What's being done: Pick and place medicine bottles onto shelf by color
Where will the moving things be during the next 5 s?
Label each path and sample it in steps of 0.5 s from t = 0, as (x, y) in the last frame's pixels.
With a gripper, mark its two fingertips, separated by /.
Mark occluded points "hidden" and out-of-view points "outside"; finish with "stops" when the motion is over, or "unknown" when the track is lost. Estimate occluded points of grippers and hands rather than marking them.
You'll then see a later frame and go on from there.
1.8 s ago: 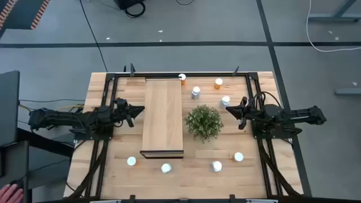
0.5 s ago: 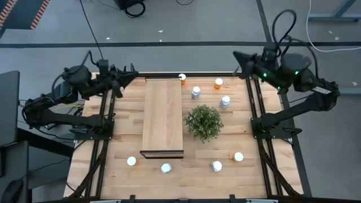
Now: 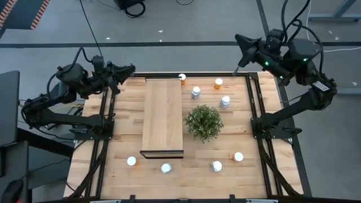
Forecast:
robot's left gripper: (136, 67)/(136, 68) (139, 67)/(140, 68) (140, 66)/(141, 69) (140, 67)/(142, 71) (140, 67)/(142, 71) (140, 68)/(142, 72) (141, 69)/(143, 73) (141, 70)/(143, 74) (141, 72)/(144, 76) stops
robot's right gripper: (233, 38)/(233, 38) (229, 79)/(231, 78) (225, 93)/(235, 89) (223, 97)/(232, 92) (222, 101)/(232, 97) (221, 100)/(230, 97) (224, 105)/(232, 102) (222, 103)/(230, 100) (225, 104)/(231, 102) (215, 92)/(221, 89) (191, 96)/(196, 92)

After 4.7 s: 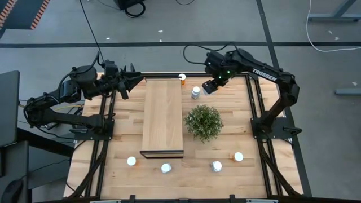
white medicine bottle: hidden hidden hidden (173, 113) (170, 116) (168, 118) (167, 120) (164, 117) (160, 107) (156, 94) (156, 94)
robot's left gripper: (141, 73)/(144, 77) (141, 78)/(143, 82) (139, 85)/(140, 89) (144, 102)/(145, 109) (159, 110)/(159, 122) (168, 113)/(168, 125) (168, 115)/(168, 122) (166, 115)/(166, 121) (157, 103)/(158, 110) (155, 91)/(154, 97) (155, 90)/(154, 97)
robot's right gripper: (208, 91)/(214, 87) (184, 102)/(189, 98) (178, 113)/(183, 108) (173, 112)/(178, 107) (172, 122)/(175, 115) (171, 123)/(173, 116) (171, 123)/(173, 116) (170, 122)/(172, 115) (168, 109)/(172, 99) (157, 94)/(162, 83) (154, 93)/(159, 83)

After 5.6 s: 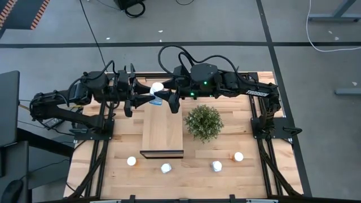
white medicine bottle: (156, 94) (156, 95) (159, 103) (165, 118) (170, 136) stops
robot's left gripper: (155, 91)/(155, 97) (155, 90)/(155, 97) (153, 93)/(153, 101) (148, 94)/(149, 102) (146, 94)/(145, 101) (146, 95)/(145, 101) (145, 100)/(145, 107) (129, 119)/(130, 125) (128, 124)/(129, 130) (159, 128)/(157, 139) (171, 125)/(169, 143)
robot's right gripper: (154, 93)/(158, 86) (154, 92)/(157, 85) (160, 105)/(163, 98) (164, 129)/(167, 121) (171, 139)/(174, 132) (171, 140)/(174, 133) (170, 141)/(174, 132) (167, 143)/(171, 132) (176, 132)/(181, 120) (190, 137)/(194, 124) (196, 136)/(201, 124)

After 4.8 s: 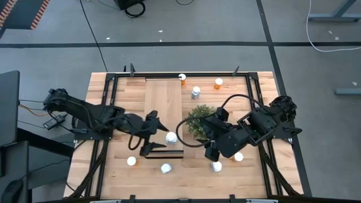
white medicine bottle: (171, 138) (171, 138) (172, 138) (172, 137) (171, 137) (162, 138) (154, 140) (151, 139) stops
robot's left gripper: (169, 131)/(167, 146) (174, 129)/(171, 146) (177, 128)/(174, 144) (176, 132)/(174, 145) (171, 135)/(170, 142) (163, 137)/(162, 145) (151, 135)/(151, 142) (148, 136)/(149, 144) (147, 138)/(147, 146) (149, 132)/(149, 143) (148, 133)/(148, 144)
robot's right gripper: (197, 139)/(201, 126) (194, 133)/(200, 121) (194, 131)/(200, 119) (194, 131)/(200, 119) (195, 131)/(201, 119) (195, 131)/(201, 119) (195, 129)/(200, 116) stops

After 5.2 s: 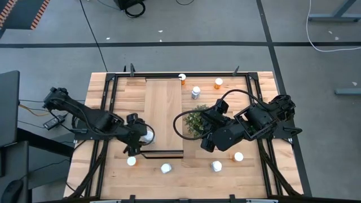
robot's left gripper: (145, 131)/(146, 143) (137, 140)/(138, 152) (152, 166)/(153, 176) (161, 167)/(164, 178) (165, 170)/(167, 183) (167, 173)/(159, 184) (172, 166)/(162, 173) (170, 166)/(161, 172) (170, 165)/(161, 172) (170, 163)/(161, 170) (170, 162)/(163, 167)
robot's right gripper: (195, 129)/(200, 116) (196, 131)/(201, 118) (201, 135)/(205, 121) (203, 139)/(208, 125) (203, 139)/(209, 125) (205, 143)/(209, 129) (209, 151)/(213, 138) stops

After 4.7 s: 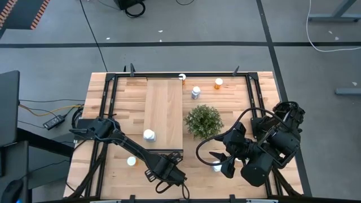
white medicine bottle: hidden hidden hidden hidden hidden (177, 127) (170, 101) (154, 106) (155, 114) stops
robot's left gripper: (170, 162)/(162, 168) (169, 162)/(163, 167) (171, 163)/(165, 168) (178, 166)/(172, 172) (171, 155)/(167, 162) (170, 117)/(168, 126) (166, 92)/(166, 100) (147, 99)/(147, 107) (149, 106)/(149, 114) (149, 108)/(148, 116) (150, 105)/(149, 117)
robot's right gripper: (210, 152)/(215, 139) (210, 152)/(215, 139) (210, 152)/(215, 139) (210, 152)/(215, 139) (210, 153)/(215, 139) (208, 146)/(213, 132) (203, 118)/(211, 106) (222, 80)/(231, 71) stops

